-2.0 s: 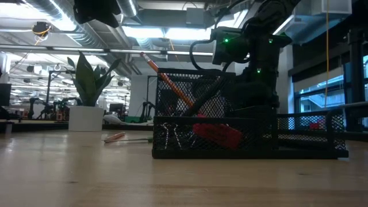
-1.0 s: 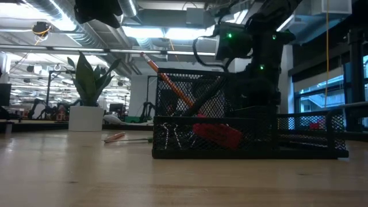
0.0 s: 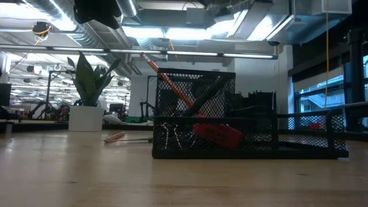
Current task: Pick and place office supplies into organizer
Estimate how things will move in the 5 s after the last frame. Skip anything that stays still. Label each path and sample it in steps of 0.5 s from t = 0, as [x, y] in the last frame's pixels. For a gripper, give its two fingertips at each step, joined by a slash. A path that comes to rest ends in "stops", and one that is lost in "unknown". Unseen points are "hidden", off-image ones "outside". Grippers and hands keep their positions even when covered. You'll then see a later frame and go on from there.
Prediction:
black pen: hidden [180, 14] [177, 49] [194, 84] [199, 95] [192, 98] [189, 100] stops
orange pencil: [179, 93] [179, 93] [179, 93] [179, 93] [179, 93] [179, 93] [179, 93] [179, 93] [177, 91] [175, 88] [173, 86]
robot's left gripper: [118, 28]/[120, 17] [118, 28]/[119, 18] [117, 28]/[118, 18] [117, 28]/[118, 18] [117, 29]/[119, 18] [117, 29]/[119, 18] [117, 28]/[113, 20] [126, 75]/[124, 75] [104, 113]/[114, 113] [104, 122]/[116, 122] [97, 140]/[109, 142]
robot's right gripper: outside outside [150, 6]/[151, 9] [165, 46]/[166, 48] [173, 61]/[174, 63] [171, 57]/[173, 63] outside [246, 4]/[244, 19] [247, 13]/[245, 27] stops

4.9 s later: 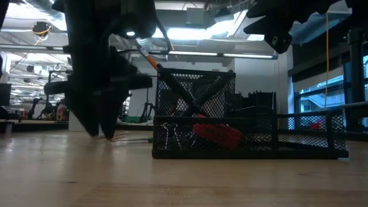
orange pencil: [173, 86] [172, 85] [172, 84] [161, 85] [136, 87] [123, 93] [115, 99] stops
orange pencil: [114, 137] [103, 138] [92, 139] [66, 143] [16, 151] [13, 155] [37, 158] [122, 163] [171, 165] stops
scissors: [146, 140] [146, 140] [146, 140] [148, 141] [154, 142] stops
robot's left gripper: [98, 137]/[110, 138] [89, 143]/[98, 145] [77, 147]/[78, 147] outside outside outside outside outside outside outside outside
robot's right gripper: [247, 12]/[245, 26] [247, 11]/[245, 26] [247, 11]/[245, 26] [247, 11]/[245, 26] [247, 11]/[245, 26] [248, 10]/[245, 25] outside/[259, 0] [315, 1]/[296, 25] outside/[359, 84] outside/[351, 125] outside/[336, 123]

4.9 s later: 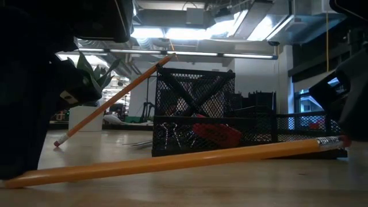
orange pencil: [173, 163] [172, 163] [171, 163] [171, 163] [171, 163] [171, 163] [172, 164] [174, 165] [186, 146] [219, 37] [231, 11]
robot's right gripper: outside/[346, 122] outside/[308, 111] [367, 91]/[296, 114] [343, 128]/[292, 137] [350, 141]/[305, 146] [340, 142]/[311, 145] [330, 143]/[317, 145] [330, 145]/[321, 146] [332, 130]/[325, 132] [321, 11]/[316, 15] outside

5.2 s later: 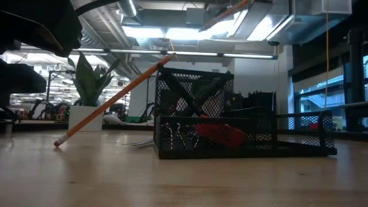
orange pencil: [233, 10] [227, 44] [220, 78] [211, 87] [207, 89] stops
robot's left gripper: outside outside outside outside outside [51, 89]/[43, 87] [72, 91]/[60, 93] [85, 116]/[79, 120] [86, 132]/[81, 135] [83, 133]/[82, 133] [111, 38]/[110, 37]
robot's right gripper: outside [279, 10]/[277, 12] [261, 42]/[259, 43] [254, 39]/[249, 42] [253, 14]/[247, 20] outside outside outside outside outside outside

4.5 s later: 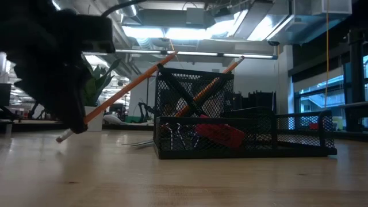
robot's left gripper: [84, 131]/[83, 132] [115, 27]/[115, 26] outside outside outside outside outside outside outside outside outside

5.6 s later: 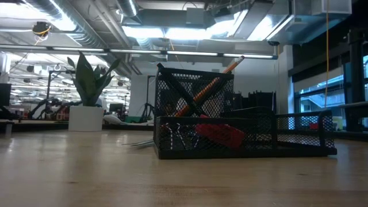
robot's left gripper: outside outside outside outside outside [117, 6]/outside [122, 75]/[129, 68] [129, 128]/[140, 125] [134, 136]/[145, 136] [136, 142]/[147, 141] [129, 148]/[139, 149]
robot's right gripper: outside outside outside [239, 30]/[238, 31] [236, 40]/[232, 43] [230, 18]/[223, 27] outside outside stops

